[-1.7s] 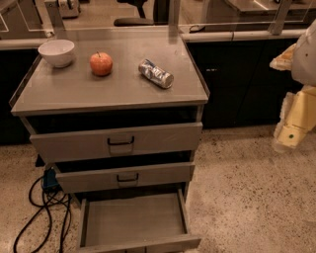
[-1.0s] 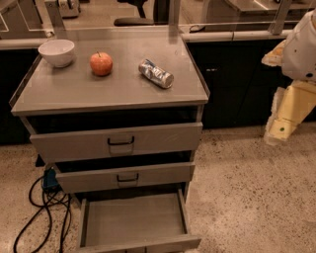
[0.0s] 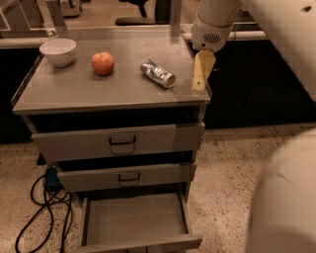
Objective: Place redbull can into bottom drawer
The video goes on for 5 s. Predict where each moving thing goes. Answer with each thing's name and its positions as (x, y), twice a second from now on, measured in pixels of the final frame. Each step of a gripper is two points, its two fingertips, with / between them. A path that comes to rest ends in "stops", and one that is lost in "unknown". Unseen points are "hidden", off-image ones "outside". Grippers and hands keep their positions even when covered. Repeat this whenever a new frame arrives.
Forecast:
silver and blue Red Bull can: (156, 74) (156, 74) (156, 74) (156, 74) (156, 74) (156, 74) (158, 75) (161, 76) (162, 75) (163, 73) (164, 69)
robot gripper with yellow fingers: (197, 92)/(193, 42) (179, 85)/(177, 40) (172, 84)/(171, 41) (166, 87)/(165, 47) (151, 91)/(150, 54) (149, 90)/(149, 55) (148, 86)/(147, 60) (147, 83)/(146, 64) (147, 82)/(146, 65) (148, 80)/(147, 64) (147, 76)/(147, 60)

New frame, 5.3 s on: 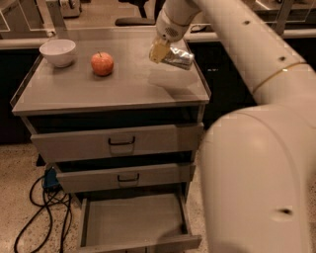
silver and blue Red Bull can: (172, 56) (199, 32) (206, 20) (203, 14) (206, 26) (211, 53) (213, 87) (204, 110) (189, 142) (177, 173) (174, 187)
robot gripper with yellow fingers: (154, 61)/(154, 46) (171, 31)/(175, 14) (172, 16)/(179, 1) (165, 9)/(174, 0) (168, 23)/(177, 8) (175, 50)/(184, 26) (182, 85)/(193, 55) (176, 109)/(187, 80) (167, 143)/(177, 118) (161, 176)/(168, 154) (160, 190)/(166, 169)

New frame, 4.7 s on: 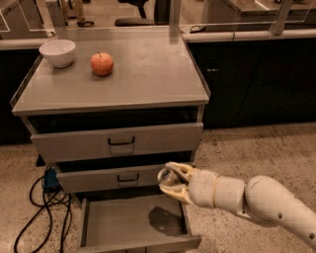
silver and blue Red Bull can: (175, 183) (174, 189) (176, 192) (179, 193) (177, 198) (172, 206) (168, 214) (166, 213) (163, 211) (160, 209) (155, 210)
robot gripper with yellow fingers: (160, 186)/(166, 165) (160, 192)/(166, 171) (162, 195)/(169, 175) (167, 196)/(173, 178) (166, 201)/(171, 185) (163, 208)/(167, 193) (159, 215)/(163, 202) (158, 214)/(161, 201) (155, 212)/(158, 198) (153, 209)/(155, 196) (153, 213)/(156, 194)

